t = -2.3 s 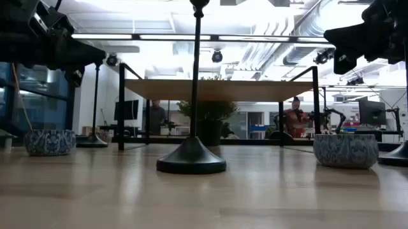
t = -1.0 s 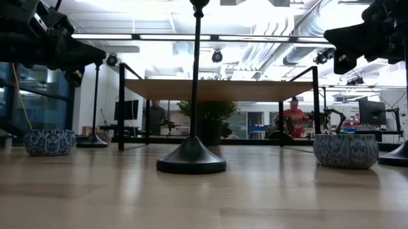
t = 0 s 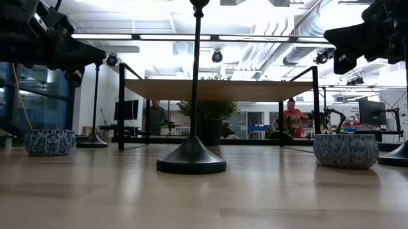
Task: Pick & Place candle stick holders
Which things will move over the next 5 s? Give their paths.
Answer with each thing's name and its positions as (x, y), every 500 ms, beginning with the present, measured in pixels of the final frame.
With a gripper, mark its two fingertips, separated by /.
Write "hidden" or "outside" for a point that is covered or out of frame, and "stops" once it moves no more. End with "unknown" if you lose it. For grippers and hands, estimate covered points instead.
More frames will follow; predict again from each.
robot's right gripper: (324, 36)/(324, 36) (324, 36)/(324, 36) (324, 36)/(324, 36) (326, 33)/(326, 33) (328, 46)/(328, 46) (349, 30)/(349, 30) (375, 24)/(376, 28) outside outside outside outside/(390, 18)

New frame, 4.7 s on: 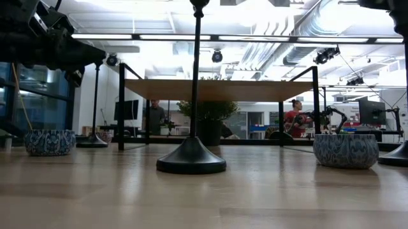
black candlestick holder: (407, 89) (407, 89) (407, 89) (407, 89) (401, 85) (375, 62) (310, 23) (263, 25) (262, 39) (270, 52) (270, 55)
robot's right gripper: outside/(402, 12) outside/(383, 20) (406, 12)/(377, 24) (407, 17)/(386, 26) (405, 21)/(402, 22) outside outside outside (276, 10)/(276, 10) (276, 21)/(276, 21) (273, 27)/(273, 27)

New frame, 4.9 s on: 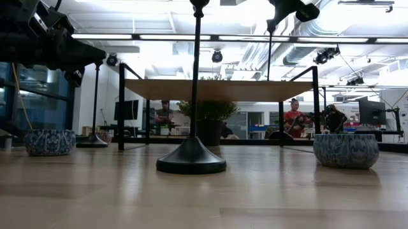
robot's right gripper: (273, 26)/(273, 26) (274, 27)/(274, 27) (273, 28)/(276, 30) (274, 24)/(278, 28) (273, 21)/(279, 25) (282, 2)/(287, 7) outside/(328, 1) outside/(361, 6) (385, 12)/(372, 25) outside outside

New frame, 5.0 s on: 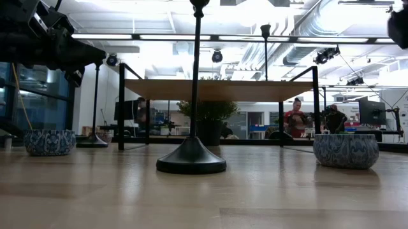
small orange bowl: hidden hidden hidden hidden hidden hidden (385, 31) (282, 18) (204, 37) (173, 49) (168, 62)
robot's right gripper: outside outside outside outside outside outside (400, 32)/(400, 32) (283, 29)/(283, 29) (214, 46)/(214, 46) (181, 57)/(181, 57) (182, 67)/(182, 67)

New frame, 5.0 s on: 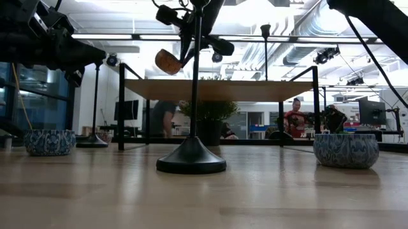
small orange bowl: (168, 62) (174, 64) (173, 67) (168, 71) (166, 74) (165, 75) (165, 75) (165, 75) (165, 77) stops
robot's right gripper: (182, 67)/(182, 67) (189, 68)/(189, 68) (187, 73)/(187, 73) (181, 74)/(181, 74) (179, 79)/(179, 79) (179, 80)/(179, 80) (178, 80)/(178, 80) (178, 80)/(178, 80) (178, 80)/(178, 80) (171, 76)/(182, 81) (175, 57)/(186, 63)

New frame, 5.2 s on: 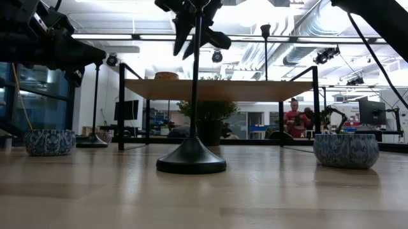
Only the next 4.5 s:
robot's right gripper: (177, 56)/(183, 60) (175, 77)/(175, 77) (172, 78)/(172, 78) (164, 76)/(164, 76) (172, 67)/(172, 67) (199, 44)/(199, 44) (227, 14)/(227, 14) outside/(284, 11) (286, 26)/(272, 39) (211, 26)/(214, 43)

